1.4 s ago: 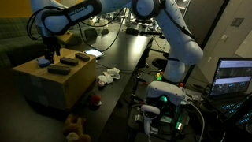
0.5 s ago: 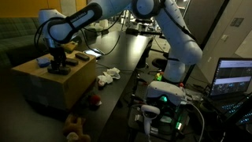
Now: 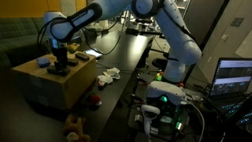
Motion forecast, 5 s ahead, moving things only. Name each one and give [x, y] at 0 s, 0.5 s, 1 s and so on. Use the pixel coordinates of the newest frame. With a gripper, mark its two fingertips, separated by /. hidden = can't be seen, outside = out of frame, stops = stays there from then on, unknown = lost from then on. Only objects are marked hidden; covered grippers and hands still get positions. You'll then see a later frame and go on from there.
black eraser: [58, 71] [69, 68] [80, 66] [91, 66] [100, 77] [108, 88] [109, 93] stops
gripper: [66, 70]/[63, 74] [66, 69]/[64, 73] [77, 63]/[76, 65] [98, 66]/[97, 69] [110, 77]/[109, 80] [115, 88]/[113, 91] [113, 89]/[111, 94] [109, 81]/[105, 87] [106, 75]/[101, 79] [105, 75]/[100, 79] [107, 79]/[101, 83]

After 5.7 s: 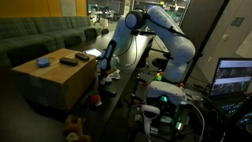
crumpled white tissue with pink stain: [105, 80] [108, 74] [105, 65] [98, 54] [79, 49] [64, 55] [59, 66] [61, 69] stops
gripper: [104, 80]/[102, 81] [104, 77]/[104, 78] [106, 68]/[105, 69] [97, 54]/[96, 55] [77, 49]/[76, 50] [63, 56]/[62, 57] [59, 68]/[58, 69] [62, 71]/[62, 72] [64, 64]/[61, 71] [60, 52]/[56, 59] [53, 47]/[46, 53]

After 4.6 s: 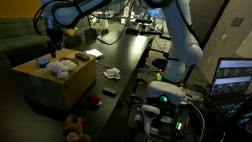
blue eraser: [43, 62] [43, 62] [43, 62] [43, 62] [43, 62] [43, 63] [44, 62] [44, 58] [51, 61] stops
gripper: [59, 50]/[54, 57] [52, 48]/[44, 53] [46, 52]/[36, 57] [48, 55]/[36, 60] [49, 59]/[38, 64] [49, 60]/[39, 65] [47, 60]/[41, 63] [45, 56]/[41, 58] [46, 49]/[46, 49] [55, 50]/[53, 51] [54, 58]/[49, 63]

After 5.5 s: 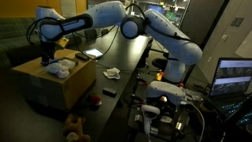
blue eraser: [50, 62] [50, 62] [50, 62] [50, 62] [50, 61] [52, 60] [53, 56] [54, 53] [60, 47] [73, 45] [85, 50]
gripper: [53, 59]/[48, 65] [52, 60]/[48, 67] [51, 55]/[47, 62] [51, 58]/[47, 64] [52, 59]/[48, 65] [52, 60]/[50, 63] [52, 59]/[52, 60] [52, 53]/[51, 54] [56, 45]/[55, 46] [70, 44]/[70, 45] [84, 48]/[84, 49]

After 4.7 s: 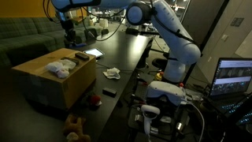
blue eraser: [78, 45] [89, 53] [99, 62] [107, 68] [109, 72] [111, 77] [109, 82] [106, 83] stops
gripper: [75, 45]/[75, 45] [88, 51]/[87, 51] [96, 60]/[95, 61] [108, 70]/[107, 70] [116, 79]/[116, 80] [113, 79]/[112, 79] [106, 78]/[105, 78] [108, 75]/[103, 77] [115, 71]/[108, 73] [117, 71]/[110, 73] [117, 72]/[110, 73]

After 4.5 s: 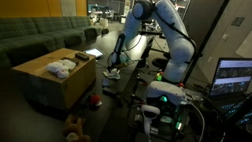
crumpled white tissue: [112, 73] [112, 74] [111, 74] [111, 73] [111, 65] [111, 57] [101, 52] [85, 47] [71, 45] [62, 50] [52, 55]
gripper: [117, 71]/[110, 73] [117, 72]/[110, 73] [116, 74]/[110, 75] [113, 75]/[111, 75] [112, 71]/[111, 71] [113, 59]/[112, 59] [106, 46]/[104, 46] [88, 40]/[86, 41] [71, 42]/[69, 43] [57, 46]/[56, 47] [53, 50]/[49, 53]

